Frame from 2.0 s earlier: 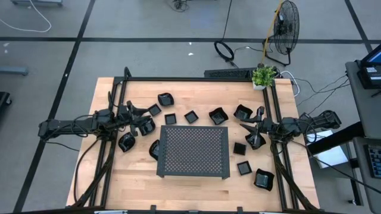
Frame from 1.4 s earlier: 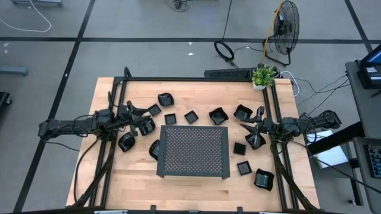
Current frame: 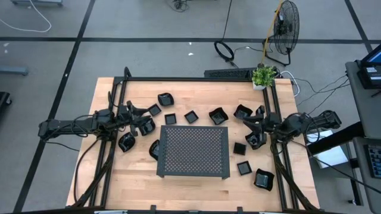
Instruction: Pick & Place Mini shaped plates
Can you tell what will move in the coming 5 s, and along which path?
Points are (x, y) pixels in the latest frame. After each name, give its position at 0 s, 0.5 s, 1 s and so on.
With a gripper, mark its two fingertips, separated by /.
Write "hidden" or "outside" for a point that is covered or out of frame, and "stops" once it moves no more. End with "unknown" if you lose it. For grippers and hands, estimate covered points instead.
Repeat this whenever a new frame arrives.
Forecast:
black wavy mini bowl: (264, 180) (264, 180) (264, 180) (264, 181) (265, 182) (266, 183) (269, 185) (271, 187) (271, 188) (271, 189) (268, 190)
robot's right gripper: (243, 122)/(243, 119) (241, 148)/(235, 135) (251, 151)/(254, 141) (260, 170)/(263, 162) (261, 172)/(263, 165) (260, 174)/(262, 167) (261, 177)/(262, 170) (267, 181)/(268, 175) (265, 185)/(266, 178) (264, 184)/(265, 178) (265, 183)/(266, 181)

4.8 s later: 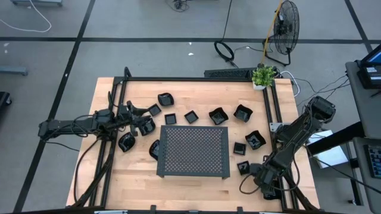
black wavy mini bowl: (271, 190) (264, 192) (250, 195) (227, 172) (208, 147) (213, 138) (217, 134) (213, 132) stops
robot's right gripper: (266, 184)/(267, 179) (262, 183)/(262, 183) (245, 189)/(245, 189) (221, 169)/(221, 169) (205, 138)/(205, 138) (214, 127)/(214, 127) (217, 124)/(217, 124) (216, 126)/(217, 122) (237, 116)/(240, 112) (244, 109)/(248, 105) (247, 107)/(251, 104)

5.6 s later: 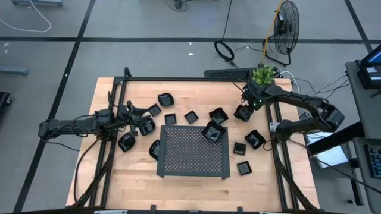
black wavy mini bowl: (243, 113) (242, 113) (241, 112) (240, 109) (239, 105) (238, 98) (234, 88) (230, 77) (226, 75) (221, 86) (218, 108)
robot's right gripper: (245, 111)/(249, 108) (246, 111)/(248, 109) (247, 110)/(247, 110) (247, 107)/(247, 107) (247, 102)/(247, 102) (246, 97)/(246, 97) (241, 87)/(241, 87) (239, 77)/(239, 77) (234, 72)/(234, 72) (227, 82)/(227, 82) (225, 101)/(225, 101)

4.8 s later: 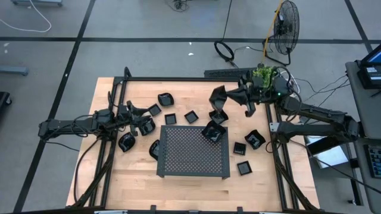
black wavy mini bowl: (218, 98) (217, 118) (214, 125) (210, 122) (214, 126) (214, 127) (213, 130) stops
robot's right gripper: (225, 93)/(225, 93) (224, 114)/(224, 114) (219, 114)/(219, 114) (218, 117)/(218, 117) (223, 122)/(223, 122) (223, 123)/(223, 123) (223, 127)/(223, 127) (222, 128)/(223, 127) (224, 120)/(226, 117) (232, 100)/(235, 98) (227, 112)/(230, 109)

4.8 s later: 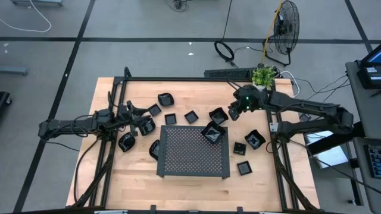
black wavy mini bowl: (218, 116) (218, 116) (218, 116) (218, 116) (218, 116) (218, 116) (218, 116) (217, 115) (216, 114) (215, 112) (212, 104)
robot's right gripper: (228, 107)/(230, 105) (226, 113)/(230, 109) (222, 115)/(226, 111) (221, 116)/(225, 112) (222, 116)/(225, 113) (223, 116)/(225, 114) (224, 116)/(225, 114) (224, 115)/(224, 115) (224, 115)/(224, 115) (220, 109)/(220, 109) (215, 99)/(215, 99)

